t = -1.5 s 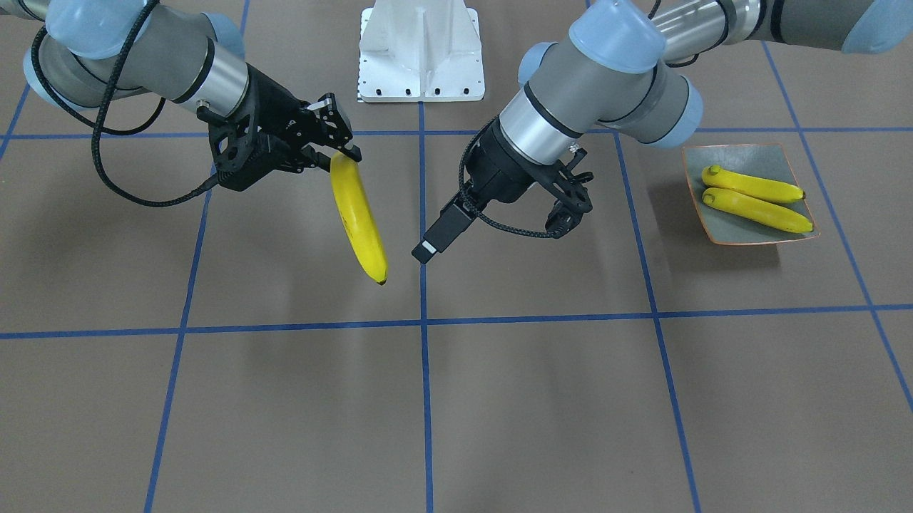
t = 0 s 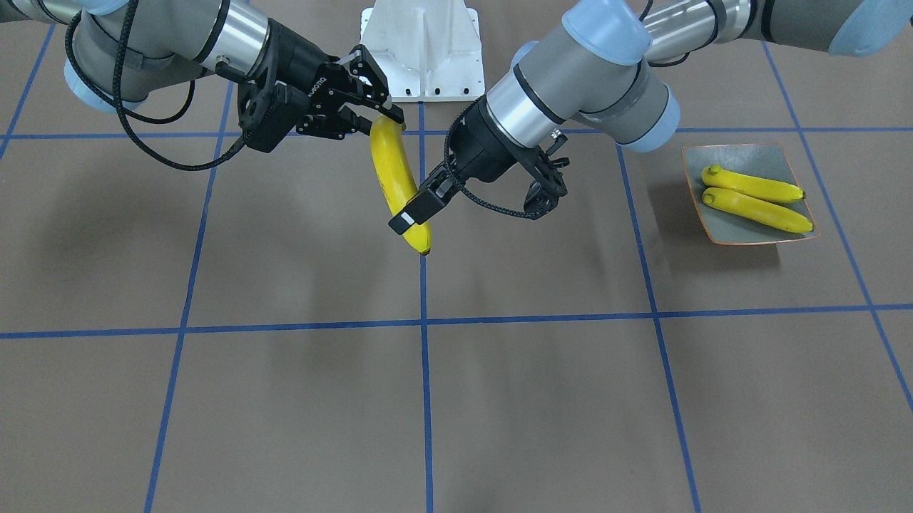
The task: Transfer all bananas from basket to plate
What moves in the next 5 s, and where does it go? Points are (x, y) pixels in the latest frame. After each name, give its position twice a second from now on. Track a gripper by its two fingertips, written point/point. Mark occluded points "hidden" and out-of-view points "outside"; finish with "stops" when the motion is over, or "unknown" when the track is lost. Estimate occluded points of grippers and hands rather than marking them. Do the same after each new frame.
curved yellow banana: (398, 185) (448, 194) (497, 202) (598, 193) (689, 168) (756, 152) (765, 156) (775, 160) (778, 160) (764, 149) (754, 146)
robot's left gripper: (408, 212)/(394, 229) (411, 214)/(401, 226) (490, 226)/(485, 239) (635, 219)/(631, 234) (725, 176)/(720, 192) (790, 173)/(787, 191) (813, 188)/(812, 207) (810, 186)/(810, 204) (805, 167)/(806, 186) (775, 154)/(775, 172) (778, 150)/(777, 168)
robot's right gripper: (403, 122)/(385, 138) (403, 117)/(377, 140) (341, 126)/(302, 162) (264, 175)/(226, 199) (233, 201)/(195, 219) (224, 202)/(185, 219) (219, 201)/(181, 217) (213, 196)/(175, 213) (212, 195)/(174, 212) (207, 188)/(170, 205) (200, 183)/(163, 200)

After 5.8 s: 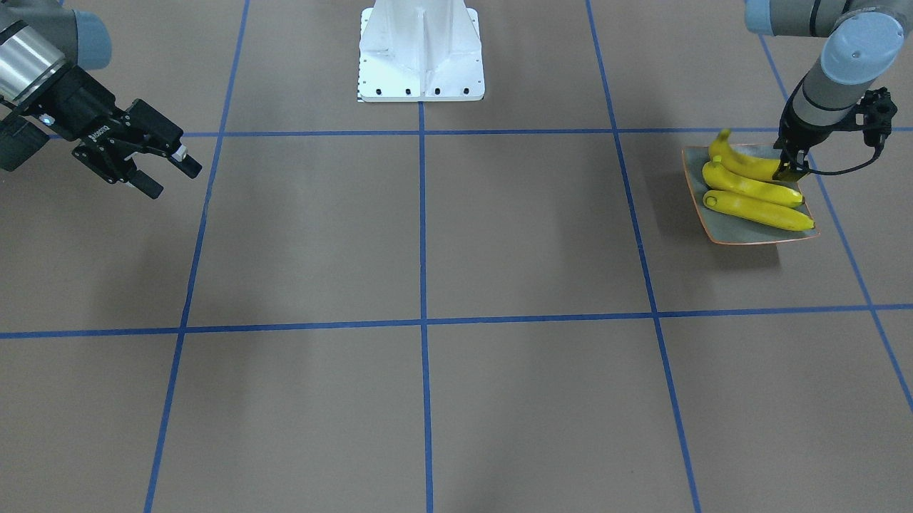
robot's left gripper: (778, 151)/(777, 177) (774, 136)/(772, 177) (751, 151)/(753, 192) (710, 157)/(707, 197) (702, 161)/(697, 200) stops
robot's right gripper: (197, 177)/(161, 195) (182, 173)/(146, 192) (38, 188)/outside outside outside outside outside outside outside outside outside

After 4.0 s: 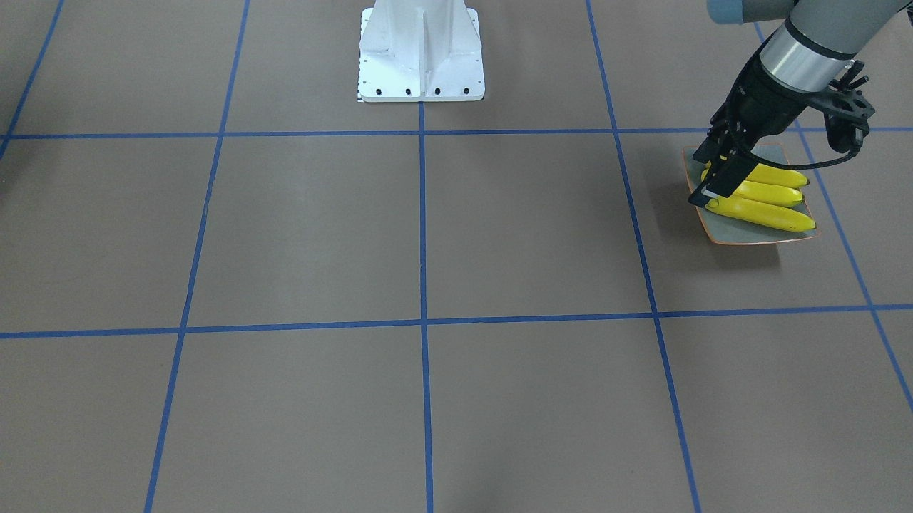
bright yellow banana: hidden hidden hidden hidden hidden hidden hidden (318, 163) (346, 155) (373, 148) (381, 143)
robot's left gripper: (698, 163)/(694, 203) (698, 162)/(694, 201) (698, 162)/(694, 201) (684, 162)/(677, 201) (605, 164)/(585, 198) (552, 163)/(526, 192) (506, 166)/(476, 188) (472, 152)/(437, 164) (432, 153)/(392, 158) (409, 148)/(367, 152) (403, 151)/(367, 154)
robot's right gripper: outside outside outside outside outside (46, 202)/(16, 215) (263, 163)/(239, 175) (337, 129)/(314, 142) (363, 117)/(342, 132) (384, 119)/(362, 134) (391, 114)/(369, 130)

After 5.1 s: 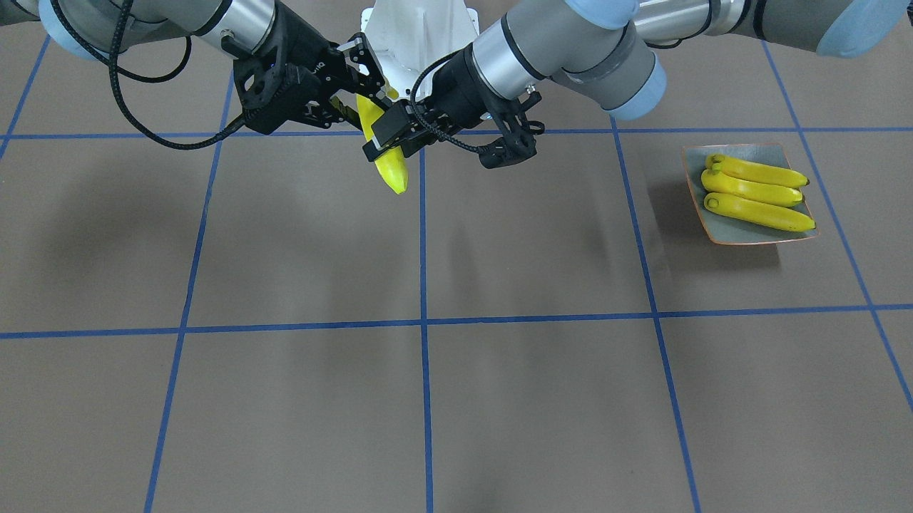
bright yellow banana: (382, 143) (392, 141) (401, 140) (483, 153) (635, 179) (740, 185) (772, 187) (772, 192) (761, 197) (748, 194) (744, 192)
robot's left gripper: (401, 152)/(367, 154) (390, 152)/(370, 154) (392, 153)/(373, 154) (471, 180)/(457, 186) (648, 202)/(643, 217) (777, 199)/(779, 218) (809, 195)/(815, 215) (814, 197)/(825, 216) (802, 202)/(813, 221) (770, 198)/(777, 217) (768, 192)/(777, 220)
robot's right gripper: (391, 113)/(370, 129) (397, 111)/(376, 128) (396, 99)/(359, 130) (325, 109)/(286, 145) (220, 154)/(182, 177) (164, 191)/(127, 205) (146, 202)/(107, 214) (137, 205)/(96, 218) stops

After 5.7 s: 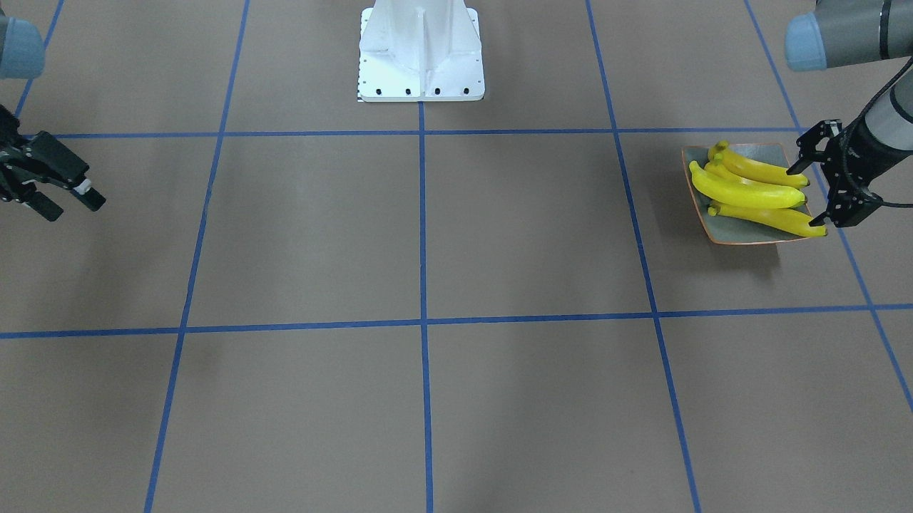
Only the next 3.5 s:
robot's left gripper: (791, 176)/(811, 223) (797, 170)/(805, 217) (852, 167)/(820, 192) outside/(864, 172) outside/(904, 170) stops
robot's right gripper: (96, 208)/(57, 217) outside outside outside outside outside stops

